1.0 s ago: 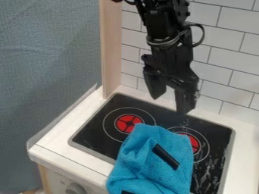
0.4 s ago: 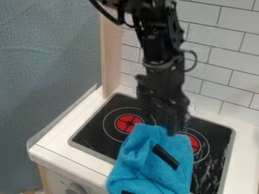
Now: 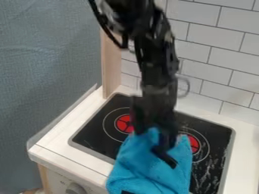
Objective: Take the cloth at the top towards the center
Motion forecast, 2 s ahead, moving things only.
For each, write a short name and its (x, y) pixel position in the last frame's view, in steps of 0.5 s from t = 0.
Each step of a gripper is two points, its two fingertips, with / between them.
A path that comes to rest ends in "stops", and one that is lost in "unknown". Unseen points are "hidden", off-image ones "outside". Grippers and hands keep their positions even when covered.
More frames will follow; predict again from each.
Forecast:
blue cloth: (151, 164) (141, 162) (144, 156) (156, 140) (164, 132)
black robot gripper: (139, 134)/(165, 149) (137, 148)/(162, 167) (143, 138)/(167, 157) (154, 123)/(178, 140) (162, 118)/(185, 133)

